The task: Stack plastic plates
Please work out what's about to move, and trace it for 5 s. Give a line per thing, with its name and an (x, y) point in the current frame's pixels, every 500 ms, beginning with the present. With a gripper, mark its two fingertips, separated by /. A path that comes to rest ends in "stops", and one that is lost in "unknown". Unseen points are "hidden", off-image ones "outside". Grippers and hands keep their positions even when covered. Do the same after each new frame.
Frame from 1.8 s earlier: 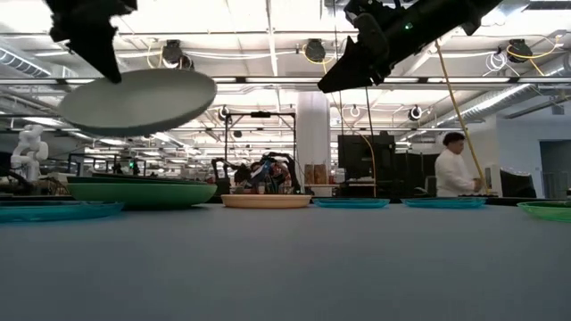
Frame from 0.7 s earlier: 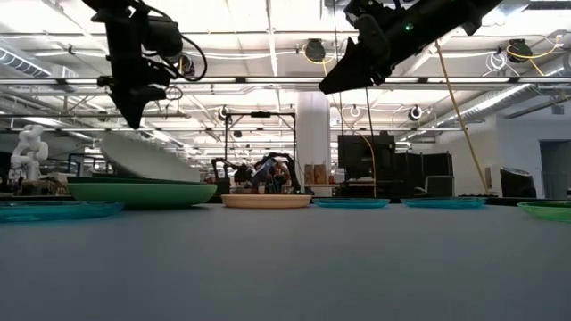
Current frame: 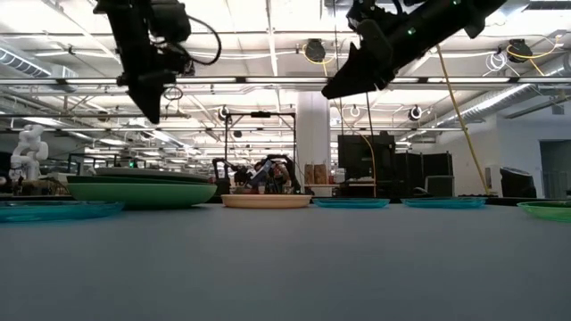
robot's left gripper: (156, 121)/(158, 122) (168, 103)/(169, 102) (162, 79)/(163, 78) (150, 69)/(151, 68) stops
robot's right gripper: (321, 92)/(325, 95) (322, 93)/(326, 97) (305, 118)/(313, 122) (265, 128)/(273, 128) (257, 172)/(264, 170) (251, 168)/(258, 167) (248, 166)/(257, 165) (248, 168)/(259, 168) (250, 176)/(260, 173) (255, 200)/(263, 194) (255, 216)/(260, 213)

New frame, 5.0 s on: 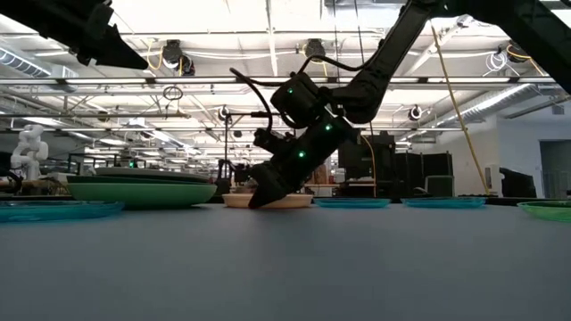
peach plate: (268, 201) (236, 178) (204, 156) (197, 160) (234, 184) (268, 201) (268, 201) (268, 197) (272, 177) (214, 139) (205, 154)
translucent blue plate: (352, 202) (358, 202) (364, 202) stops
robot's right gripper: (255, 216)/(260, 213) (241, 159)/(242, 159) (178, 131)/(179, 131) (170, 140)/(173, 139) (171, 144)/(178, 143) (236, 164)/(239, 164) (252, 193)/(254, 192) (257, 202)/(260, 200) (262, 185)/(262, 184) (204, 139)/(204, 139) (170, 153)/(172, 152)

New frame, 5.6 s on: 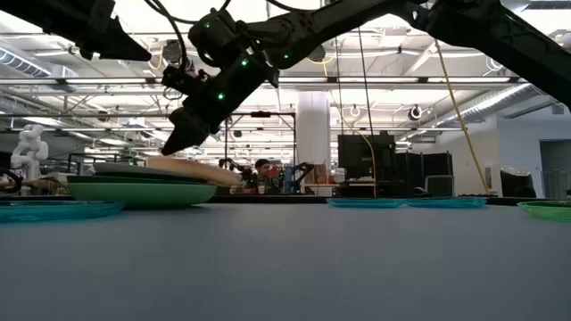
peach plate: (194, 171) (236, 188) (267, 201) (268, 200) (236, 172) (183, 141) (147, 169) stops
robot's left gripper: (150, 59)/(152, 57) (150, 61)/(151, 59) (149, 62)/(151, 61) (149, 61)/(151, 60) (151, 57)/(152, 56) (154, 42)/(156, 40) (154, 42)/(156, 41) (154, 51)/(155, 48) (154, 54)/(155, 50) (172, 66)/(173, 62) (186, 58)/(188, 53)
robot's right gripper: (164, 151)/(168, 148) (211, 150)/(215, 149) (249, 179)/(253, 181) (257, 205)/(260, 203) (246, 155)/(246, 155) (165, 137)/(165, 137) (149, 142)/(154, 140) (282, 112)/(283, 113) (337, 138)/(342, 138) (345, 175)/(351, 174) (348, 210)/(353, 207)

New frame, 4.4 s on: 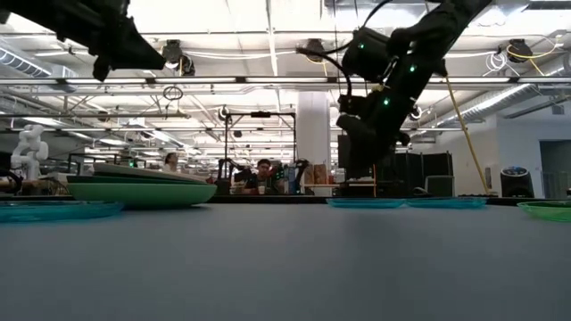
translucent blue plate: (366, 202) (366, 202) (316, 186) (232, 160) (182, 144) hidden hidden hidden hidden hidden hidden
robot's left gripper: (165, 67)/(167, 63) (186, 60)/(187, 56) (187, 50)/(189, 46) (176, 20)/(176, 15) outside outside outside (146, 0)/outside outside stops
robot's right gripper: (348, 172)/(354, 172) (348, 208)/(353, 205) (344, 202)/(345, 202) (242, 128)/(242, 128) (153, 149)/(153, 149) (156, 158)/(162, 153) (247, 146)/(254, 143) (379, 148)/(377, 144) (535, 160)/(551, 163) (555, 206)/outside (546, 217)/(548, 216)

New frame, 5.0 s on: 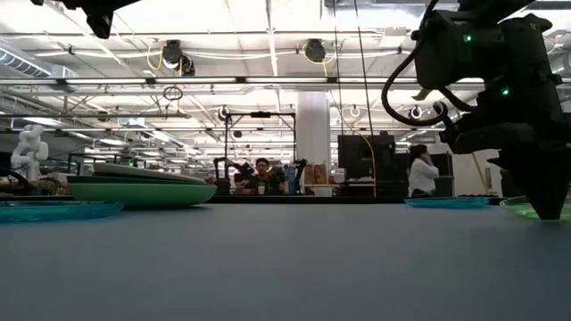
translucent green plate: (555, 209) (399, 149) (272, 102) (203, 133) (166, 157) (156, 150) (147, 152) hidden hidden hidden hidden
robot's left gripper: outside outside outside outside (149, 2)/outside (149, 2)/outside (149, 2)/outside (148, 3)/outside (145, 25)/(143, 19) (151, 100)/(153, 95) (45, 187)/(50, 186)
robot's right gripper: (546, 217)/(548, 216) (394, 120)/(394, 120) (266, 77)/(266, 77) (223, 133)/(223, 133) (205, 161)/(205, 161) (194, 160)/(194, 160) (185, 160)/(184, 159) (199, 161)/(194, 152) (253, 121)/(253, 118) (291, 76)/(291, 76) (308, 49)/(308, 49)

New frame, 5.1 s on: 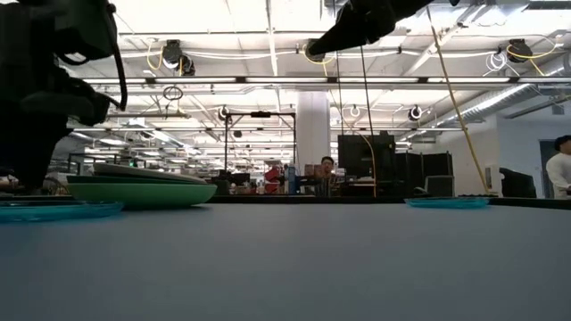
translucent blue plate: (50, 211) (58, 212) (75, 212) (75, 212) (75, 211) (73, 205) (72, 200) (86, 180) (122, 139) (148, 120) (157, 132)
robot's left gripper: (34, 188)/(39, 188) (76, 214)/(82, 212) (116, 164)/(117, 162) (60, 169)/(62, 169) (63, 171)/(69, 172) (49, 203)/(58, 207) (55, 216)/(61, 217) (67, 198)/(67, 198) (109, 107)/(109, 107) (140, 96)/(140, 96) (146, 107)/(148, 107)

